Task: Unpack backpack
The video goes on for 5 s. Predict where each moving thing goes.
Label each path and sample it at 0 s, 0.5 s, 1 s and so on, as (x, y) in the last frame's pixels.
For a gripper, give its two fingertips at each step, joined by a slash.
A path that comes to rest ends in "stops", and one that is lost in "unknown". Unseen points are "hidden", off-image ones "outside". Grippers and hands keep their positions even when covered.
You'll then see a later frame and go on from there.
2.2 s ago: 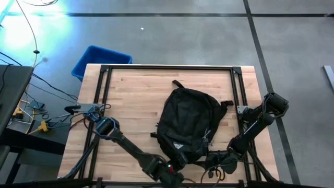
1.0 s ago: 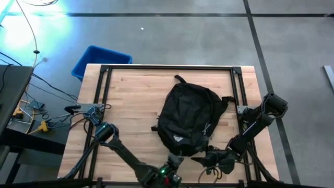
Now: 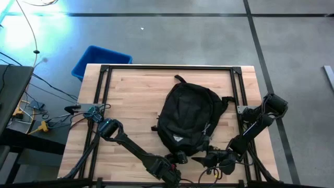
robot's left gripper: (183, 154)/(178, 155) (184, 155)/(183, 155) (186, 155)/(186, 155) (182, 157)/(182, 157) (173, 152)/(173, 152) (184, 161)/(183, 163) (188, 155)/(184, 157) (187, 153)/(187, 153) (187, 158)/(187, 158) stops
robot's right gripper: (191, 158)/(190, 151) (191, 157)/(190, 150) (190, 153)/(190, 146) (186, 150)/(185, 144) (189, 145)/(189, 145) stops

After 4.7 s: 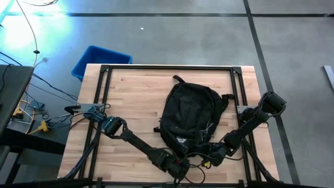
robot's left gripper: (187, 156)/(186, 159) (190, 158)/(190, 159) (188, 157)/(188, 157) (188, 154)/(188, 154) (188, 151)/(188, 151) (188, 149)/(188, 149) (189, 151)/(189, 151) (191, 153)/(191, 153) (191, 156)/(191, 158) (190, 153)/(189, 156) (184, 155)/(183, 155)
robot's right gripper: (189, 147)/(189, 147) (189, 147)/(189, 147) (190, 149)/(190, 148) (196, 165)/(193, 157) (196, 164)/(195, 158) (194, 159)/(193, 152) (193, 155)/(192, 151) (192, 153)/(191, 146) (193, 147)/(193, 147) stops

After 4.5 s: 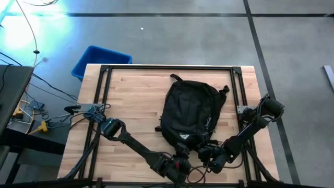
black backpack: (190, 115) (192, 116) (194, 116) (194, 116) (191, 114) (191, 114) (191, 115) (192, 117) (193, 117) (186, 120) (175, 121)
robot's left gripper: (190, 153)/(189, 156) (184, 155)/(183, 155) (166, 145)/(166, 145) (166, 147)/(166, 147) (187, 154)/(187, 154) (198, 159)/(198, 159) (200, 159)/(200, 159) (193, 153)/(193, 158) (196, 147)/(195, 153) (187, 147)/(187, 147) (169, 151)/(169, 151)
robot's right gripper: (193, 148)/(193, 147) (193, 148)/(193, 148) (194, 150)/(194, 149) (196, 150)/(196, 148) (202, 150)/(201, 141) (195, 161)/(194, 153) (191, 158)/(191, 155) (197, 154)/(197, 154) (198, 155)/(198, 155) (201, 153)/(201, 153) (209, 137)/(209, 137)

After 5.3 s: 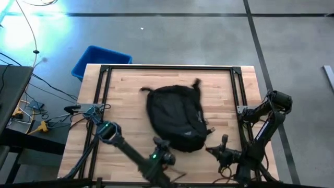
black backpack: (176, 118) (183, 118) (190, 118) (196, 118) (195, 119) (187, 123) (178, 125) (174, 124) (176, 124) (183, 120) (191, 116)
robot's left gripper: (172, 137)/(172, 137) (173, 129)/(173, 130) (177, 152)/(178, 155) (197, 146)/(195, 151) (193, 144)/(193, 144) (181, 154)/(181, 155) (202, 154)/(202, 155) (201, 154)/(201, 161) (170, 115)/(172, 118) (156, 109)/(157, 110) (187, 128)/(188, 130)
robot's right gripper: (206, 149)/(206, 149) (206, 152)/(206, 152) (203, 147)/(203, 147) (204, 151)/(204, 151) (206, 151)/(206, 151) (212, 133)/(212, 133) (205, 122)/(205, 122) (206, 124)/(207, 119) (197, 168)/(195, 159) (194, 146)/(193, 140) (223, 131)/(225, 126)

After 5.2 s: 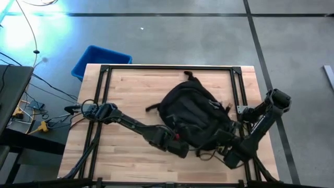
black backpack: (194, 114) (193, 114) (192, 114) (192, 114) (195, 115) (197, 118) (199, 121) stops
robot's left gripper: (186, 126)/(187, 128) (177, 121)/(177, 122) (203, 152)/(203, 152) (181, 122)/(181, 122) (174, 122)/(174, 122) (187, 134)/(187, 134) (189, 129)/(189, 129) (157, 93)/(157, 93) (144, 91)/(144, 91) (133, 96)/(133, 96) (133, 108)/(133, 108)
robot's right gripper: (222, 133)/(224, 129) (210, 149)/(210, 144) (225, 129)/(227, 124) (212, 136)/(214, 131) (212, 127)/(213, 124) (222, 128)/(223, 125) (220, 125)/(221, 121) (221, 122)/(221, 119) (210, 124)/(210, 121) (205, 115)/(205, 113) (204, 113)/(204, 111)

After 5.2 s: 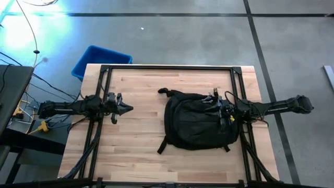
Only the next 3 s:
robot's left gripper: (134, 109)/(134, 109) (134, 109)/(134, 109) (133, 108)/(133, 108) (133, 108)/(133, 108) (133, 102)/(133, 102) (133, 107)/(133, 107) (132, 109)/(132, 109)
robot's right gripper: (204, 113)/(204, 111) (206, 115)/(206, 112) (211, 113)/(210, 110) (210, 113)/(210, 110) (211, 108)/(211, 106) stops

